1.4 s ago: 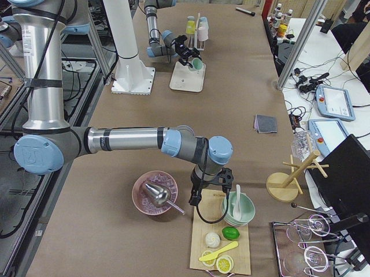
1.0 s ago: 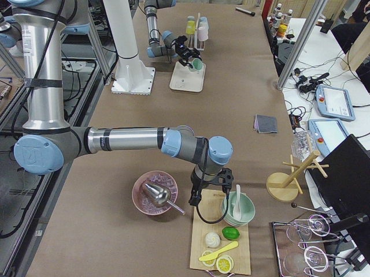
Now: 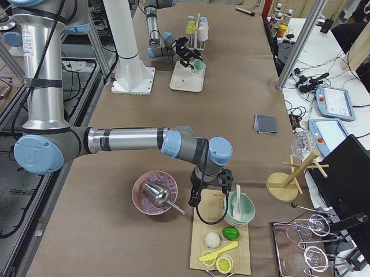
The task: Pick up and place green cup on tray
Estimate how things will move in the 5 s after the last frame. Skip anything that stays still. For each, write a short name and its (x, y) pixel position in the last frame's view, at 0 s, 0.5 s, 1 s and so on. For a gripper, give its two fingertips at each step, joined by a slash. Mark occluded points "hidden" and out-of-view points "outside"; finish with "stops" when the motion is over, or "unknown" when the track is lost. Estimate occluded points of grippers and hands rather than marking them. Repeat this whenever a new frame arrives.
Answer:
robot's left gripper: (201, 63)/(193, 70) (201, 63)/(193, 70) (202, 63)/(193, 70) (204, 59)/(195, 67) (207, 53)/(198, 61) (217, 39)/(208, 47) (230, 20)/(222, 27) (224, 12)/(219, 18) (217, 4)/(215, 8) outside outside
robot's right gripper: (193, 183)/(191, 203) (193, 183)/(190, 203) (192, 184)/(190, 204) (193, 183)/(190, 203) (193, 183)/(191, 203) (194, 182)/(191, 203) (195, 182)/(192, 202) (195, 182)/(193, 202) (199, 177)/(197, 197) stops

